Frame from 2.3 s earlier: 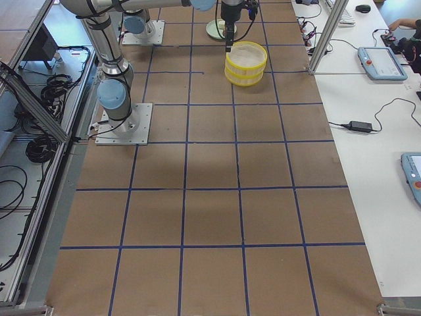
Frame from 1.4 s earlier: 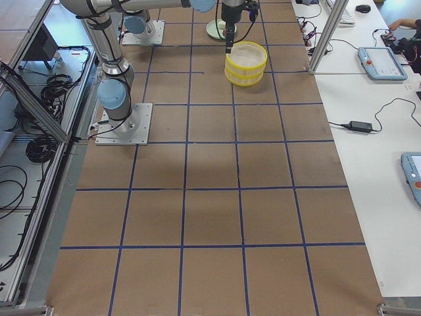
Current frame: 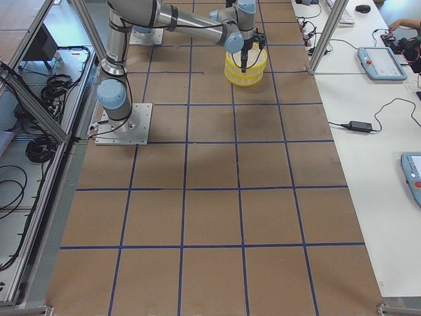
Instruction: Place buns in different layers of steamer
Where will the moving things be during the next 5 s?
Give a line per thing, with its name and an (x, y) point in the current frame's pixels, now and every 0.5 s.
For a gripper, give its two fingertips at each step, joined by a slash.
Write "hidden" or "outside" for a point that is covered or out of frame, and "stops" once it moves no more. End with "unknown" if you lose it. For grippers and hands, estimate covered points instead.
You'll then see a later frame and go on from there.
yellow upper steamer layer: (246, 59) (245, 60) (244, 60) (248, 66) (252, 72) (253, 72) (252, 69) (252, 66) (250, 63) (248, 61) (246, 59)
robot's left gripper: (225, 14)/(224, 21) (223, 19)/(222, 25) (222, 23)/(222, 23) (227, 17)/(227, 17) (234, 12)/(234, 13) (240, 35)/(240, 35) (244, 53)/(245, 54) (245, 39)/(246, 45) (241, 12)/(240, 18) (234, 17)/(232, 23) (234, 25)/(231, 31)
robot's right gripper: (244, 62)/(243, 72) (244, 69)/(243, 73) (242, 70)/(242, 71) (243, 64)/(243, 65) (251, 79)/(251, 81) (248, 92)/(248, 93) (247, 92)/(246, 94) (246, 85)/(246, 87) (243, 72)/(243, 73) (242, 65)/(242, 66) (240, 68)/(240, 69)

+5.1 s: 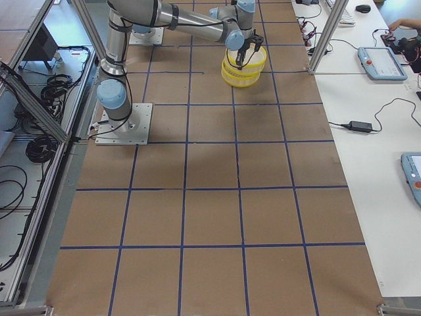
robot's left gripper: (233, 26)/(231, 31) (229, 30)/(227, 35) (230, 26)/(230, 27) (238, 13)/(237, 15) (243, 13)/(243, 14) (245, 15)/(244, 16) (245, 16)/(244, 17) (245, 20)/(245, 21) (246, 32)/(247, 33) (244, 37)/(245, 42) (246, 25)/(247, 30)
robot's right gripper: (240, 68)/(239, 69) (238, 68)/(238, 69) (237, 68)/(236, 69) (236, 68)/(236, 69) (237, 68)/(236, 69) (237, 69)/(237, 70) (238, 68)/(236, 71) (246, 61)/(241, 72) (249, 46)/(245, 59) (236, 31)/(236, 44) (233, 35)/(234, 49)

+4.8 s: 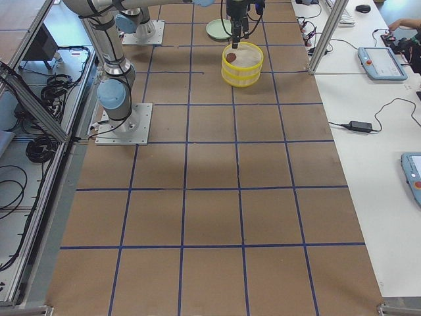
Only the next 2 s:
robot's left gripper: (245, 32)/(247, 38) (242, 9)/(242, 16) outside/(227, 0) stops

